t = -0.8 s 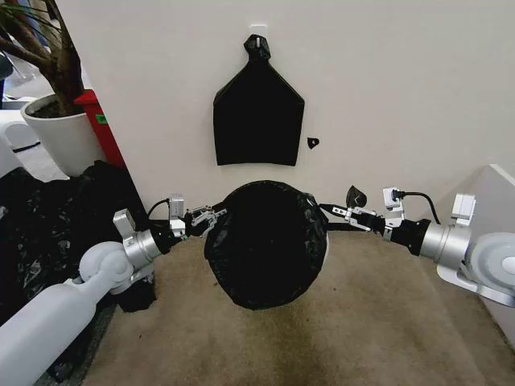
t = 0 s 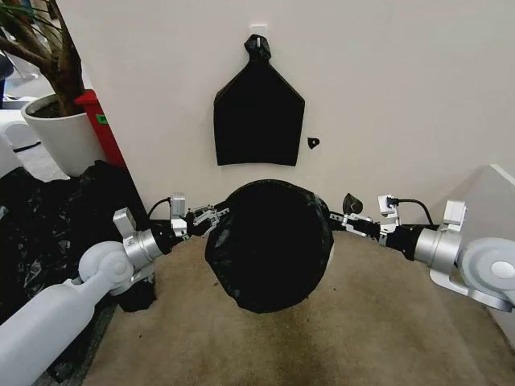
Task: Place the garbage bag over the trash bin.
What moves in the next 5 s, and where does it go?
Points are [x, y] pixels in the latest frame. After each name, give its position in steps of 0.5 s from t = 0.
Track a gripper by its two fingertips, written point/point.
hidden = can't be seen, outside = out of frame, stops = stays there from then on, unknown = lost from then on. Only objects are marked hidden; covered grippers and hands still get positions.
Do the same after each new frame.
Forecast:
black garbage bag: [268, 244] [270, 245] [269, 243] [266, 231] [271, 219] [284, 209] [287, 204] [289, 200] [292, 195] [295, 192] [298, 192]
white trash bin: [272, 247] [274, 247] [273, 245] [269, 234] [272, 221] [284, 209] [287, 204] [289, 200] [292, 195] [296, 192] [299, 192]
robot's left gripper: [236, 201]/[236, 202] [236, 200]/[237, 201] [237, 196]/[237, 197] [230, 193]/[231, 194] [229, 191]/[230, 190] [244, 180]/[245, 180] [247, 175]/[248, 175] [249, 167]/[250, 168] [250, 166]/[252, 166] [252, 161]/[254, 161] [255, 160]/[257, 161]
robot's right gripper: [337, 217]/[322, 211] [339, 215]/[324, 208] [337, 219]/[323, 212] [343, 207]/[332, 195] [352, 162]/[328, 160] [302, 195]/[283, 199] [277, 210]/[275, 210] [272, 225]/[271, 225] [273, 202]/[273, 202] [274, 204]/[274, 204] [278, 200]/[278, 200]

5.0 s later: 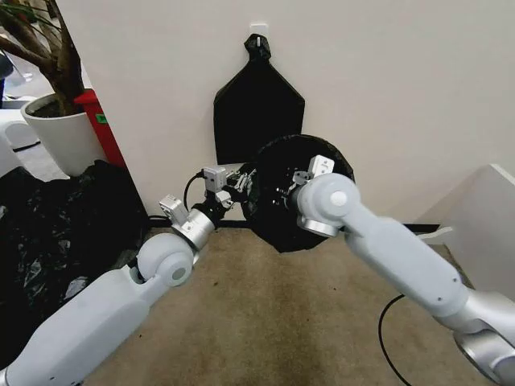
black garbage bag: [298, 192] [302, 192] [306, 194] [285, 193] [271, 220] [273, 257] [278, 274] [276, 284] [271, 283] stops
white trash bin: [299, 192] [303, 192] [307, 194] [285, 194] [271, 223] [273, 261] [279, 277] [276, 285] [271, 285] stops
robot's left gripper: [255, 160]/[257, 161] [257, 161]/[259, 161] [259, 162]/[261, 162] [244, 166]/[246, 166] [224, 204]/[225, 203] [237, 239]/[238, 238] [242, 257]/[244, 256] [238, 261]/[252, 254] [214, 263]/[239, 255] [191, 245]/[220, 243] [105, 213]/[147, 228]
robot's right gripper: [278, 200]/[278, 200] [279, 194]/[279, 194] [287, 196]/[287, 196] [268, 189]/[268, 189] [306, 156]/[306, 156] [347, 185]/[347, 185] [362, 190]/[351, 191] [372, 189]/[342, 191] [366, 194]/[332, 196] [367, 199]/[332, 200] [392, 239]/[351, 241]

